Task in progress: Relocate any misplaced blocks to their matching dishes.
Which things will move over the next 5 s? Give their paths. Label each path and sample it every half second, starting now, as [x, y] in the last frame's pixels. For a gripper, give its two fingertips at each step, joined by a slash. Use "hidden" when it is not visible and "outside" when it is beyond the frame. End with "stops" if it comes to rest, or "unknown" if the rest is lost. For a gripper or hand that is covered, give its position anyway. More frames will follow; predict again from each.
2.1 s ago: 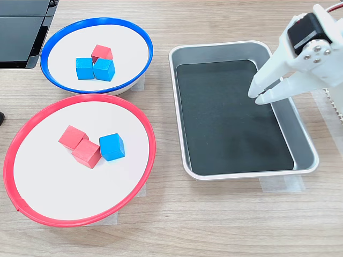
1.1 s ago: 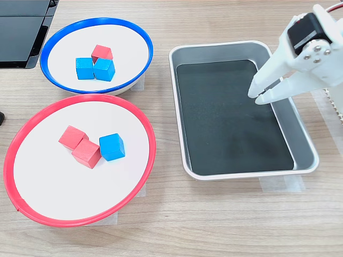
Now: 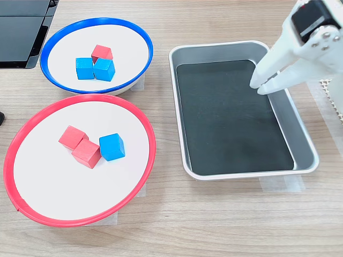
gripper: [256, 88]/[256, 88] [203, 57]/[203, 57] [103, 90]/[103, 90] [123, 113]/[110, 111] [136, 127]/[120, 127] [115, 134]/[99, 134] [126, 142]/[110, 142] [131, 148]/[116, 149] [128, 149]/[113, 149] [126, 152]/[112, 152] [123, 151]/[118, 151]

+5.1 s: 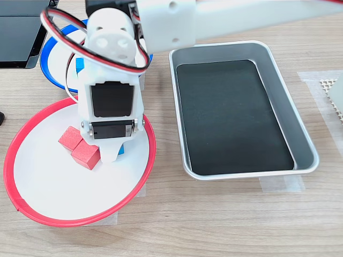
blue cube: [111, 145] [99, 137] [90, 77] [95, 61] [95, 68] [92, 74] [94, 80] stops
gripper: [123, 151]/[121, 151] [113, 145]/[113, 145] [91, 83]/[90, 82] [102, 66]/[101, 66] [103, 88]/[103, 87] [99, 87]/[95, 85] [99, 86]/[90, 83] [80, 60]/[72, 54] [113, 52]/[110, 46] [110, 45]/[109, 35] [110, 52]/[110, 43]

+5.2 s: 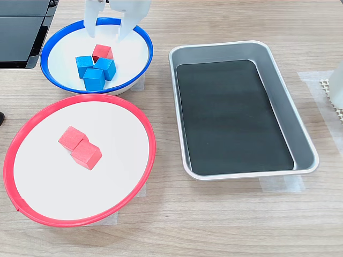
red cube: [102, 54] [102, 54] [102, 54] [101, 54] [99, 54] [96, 54] [96, 45] [89, 30] [65, 71] [72, 144] [80, 158]
gripper: [109, 54]/[110, 45] [104, 62]/[105, 53] [105, 64]/[106, 55] [105, 62]/[107, 53] [104, 68]/[106, 59] [100, 70]/[101, 64] [101, 70]/[101, 70] [94, 41]/[94, 41] [72, 89]/[72, 89] [89, 158]/[88, 158] [95, 179]/[95, 179]

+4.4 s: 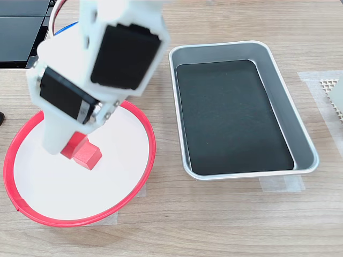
red cube: [70, 141] [78, 156] [86, 170] [90, 178] stops
gripper: [84, 144]/[83, 144] [95, 176]/[94, 176] [96, 176]/[93, 174] [98, 173]/[88, 166] [93, 138]/[90, 136] [133, 73]/[133, 73] [179, 53]/[179, 52] [212, 44]/[212, 44] [231, 68]/[231, 68] [233, 81]/[233, 81] [233, 86]/[233, 86]

